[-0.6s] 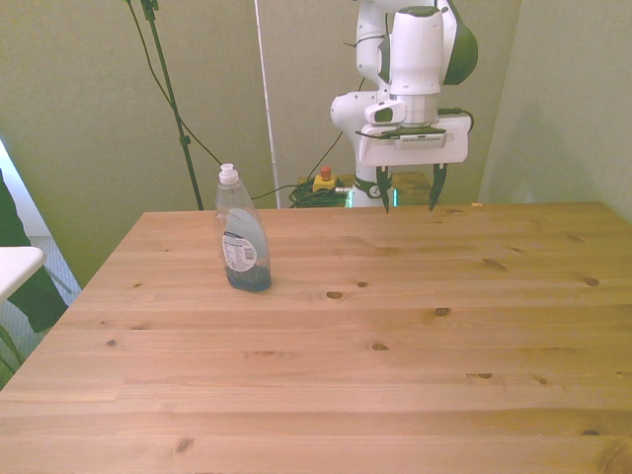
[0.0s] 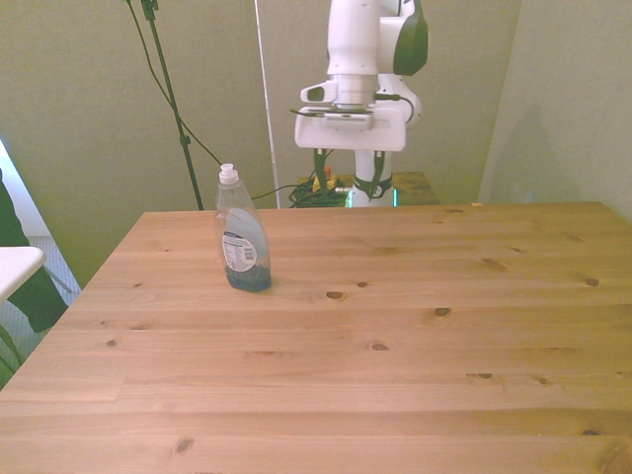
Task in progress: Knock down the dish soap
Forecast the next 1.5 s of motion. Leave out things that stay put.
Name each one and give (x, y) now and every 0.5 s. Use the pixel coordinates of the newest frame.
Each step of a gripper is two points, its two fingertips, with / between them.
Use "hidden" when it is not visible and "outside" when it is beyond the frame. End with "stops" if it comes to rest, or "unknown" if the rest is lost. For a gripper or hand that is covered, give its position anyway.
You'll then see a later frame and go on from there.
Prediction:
gripper: (328, 194)/(368, 197) (261, 199)/(299, 206) (250, 215)/(269, 220) (250, 224)/(253, 225)

